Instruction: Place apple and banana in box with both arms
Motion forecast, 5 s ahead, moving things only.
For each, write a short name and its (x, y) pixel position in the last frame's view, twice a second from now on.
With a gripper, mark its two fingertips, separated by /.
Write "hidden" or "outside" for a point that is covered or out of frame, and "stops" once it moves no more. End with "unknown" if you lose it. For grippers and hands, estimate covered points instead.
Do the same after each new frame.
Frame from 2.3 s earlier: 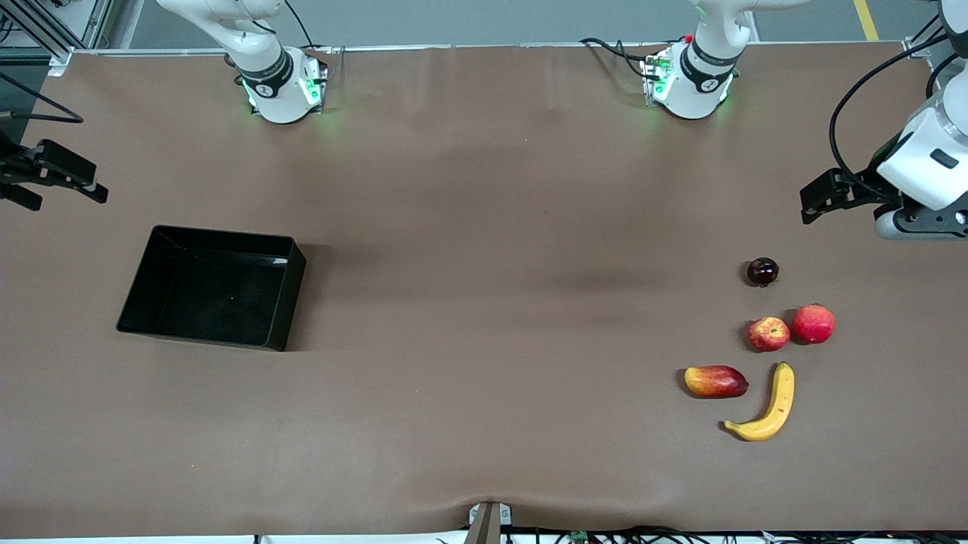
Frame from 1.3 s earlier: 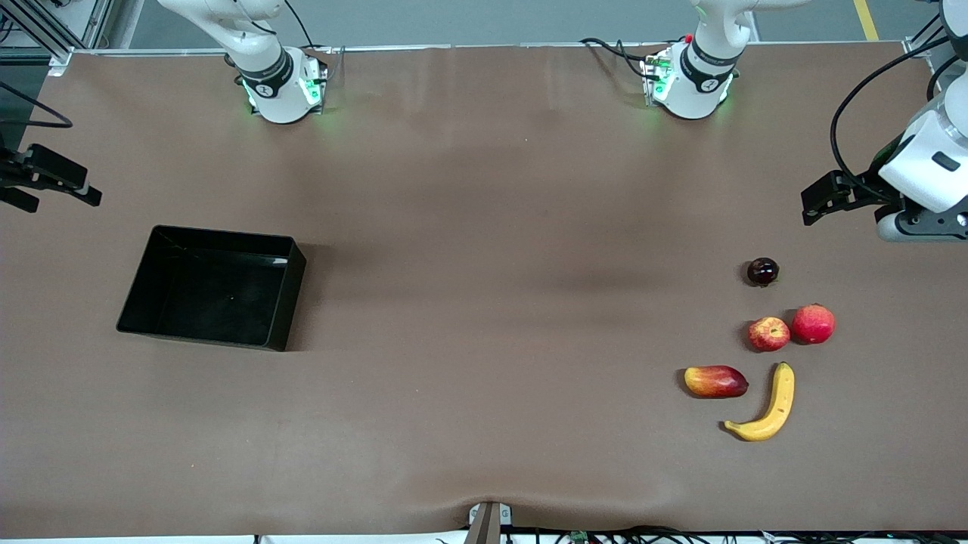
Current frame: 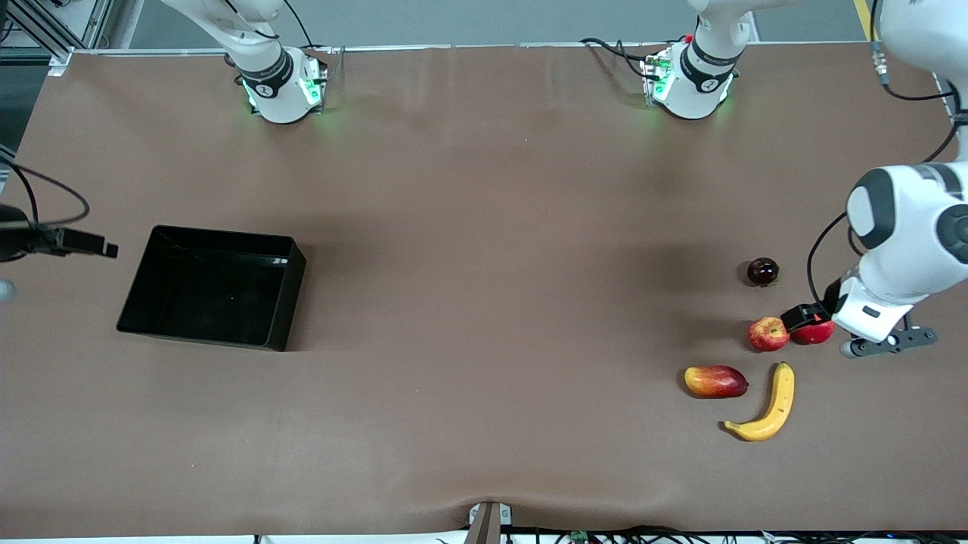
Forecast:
black box: (212, 287) (212, 287) (212, 286) (214, 281) (215, 275) (218, 269) (228, 257) (277, 248) (363, 255) (438, 274) (509, 296)
red-yellow apple: (768, 334) (768, 334) (768, 334) (765, 335) (763, 336) (758, 336) (741, 333) (724, 333) (705, 329) (684, 312) (643, 289)
robot's left gripper: (789, 329)/(835, 319) (777, 319)/(811, 299) (763, 332)/(792, 307) (756, 342)/(785, 317) (753, 345)/(780, 323) (747, 348)/(768, 331) (742, 342)/(767, 324) (708, 342)/(735, 325) (686, 338)/(716, 323) (667, 316)/(698, 303) (625, 290)/(658, 279)
robot's right gripper: (67, 251)/(114, 253) (73, 289)/(116, 294) (105, 287)/(144, 294) (122, 290)/(159, 292) (136, 282)/(149, 281) (136, 273)/(138, 272) (125, 263)/(127, 263) (191, 259)/(193, 258) (277, 261)/(279, 261) (355, 268)/(358, 268) (432, 286)/(434, 286)

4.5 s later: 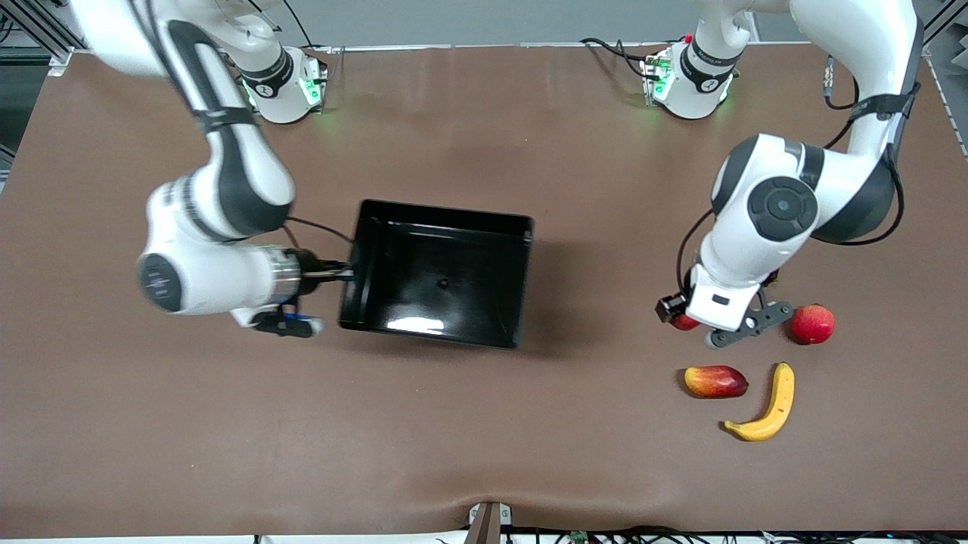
black box: (436, 274) (508, 296) (516, 294) stops
red-yellow apple: (685, 313) (643, 289) hidden hidden hidden (551, 280) stops
yellow banana: (768, 408) (768, 408) (768, 408) (768, 408) (768, 408) (768, 408) (768, 408) (768, 408) (770, 408) (783, 411) (795, 413)
robot's left gripper: (668, 317)/(699, 304) (627, 291)/(660, 280) (581, 278)/(613, 269) (539, 275)/(569, 268) (537, 285)/(564, 278) (537, 299)/(578, 288) (671, 334)/(719, 328) (743, 383)/(789, 389) (777, 406)/(816, 416) (773, 405)/(808, 412) (789, 409)/(806, 412)
robot's right gripper: (352, 268)/(354, 268) (430, 286)/(433, 286) (442, 287)/(449, 287) (401, 286)/(437, 288) (291, 267)/(332, 273) (158, 245)/(211, 256) (91, 252)/(151, 258) (111, 221)/(168, 230) (55, 204)/(116, 218) (33, 204)/(98, 210) (37, 207)/(99, 210)

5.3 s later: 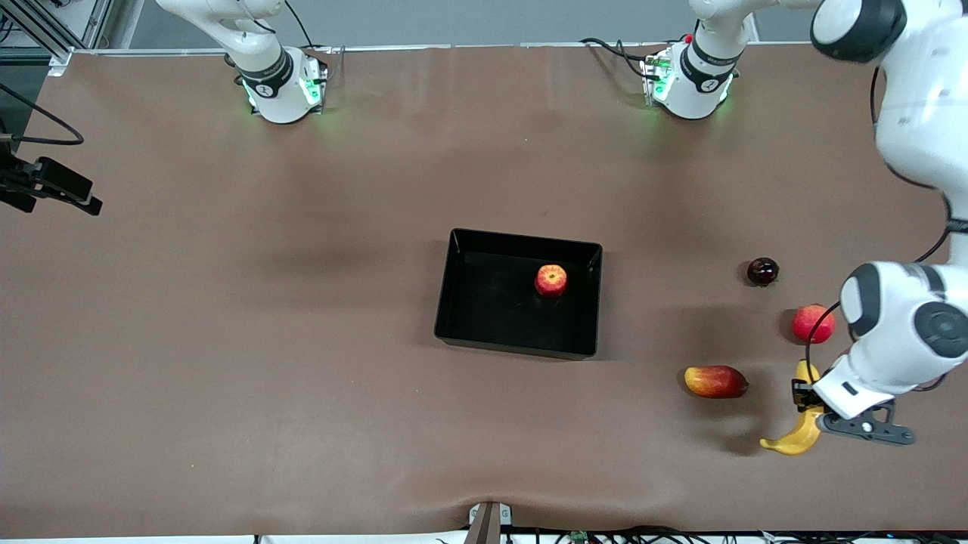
yellow banana: (802, 414) (760, 373) (594, 320) (558, 312) (522, 303) (492, 296) stops
robot's left gripper: (802, 408)/(820, 412) (760, 365)/(780, 368) (601, 313)/(619, 312) (504, 289)/(520, 288) (493, 288)/(508, 287) (490, 291)/(514, 289) (543, 311)/(590, 304) (688, 286)/(747, 276) (739, 231)/(803, 227) (780, 179)/(844, 176) (779, 176)/(842, 173)

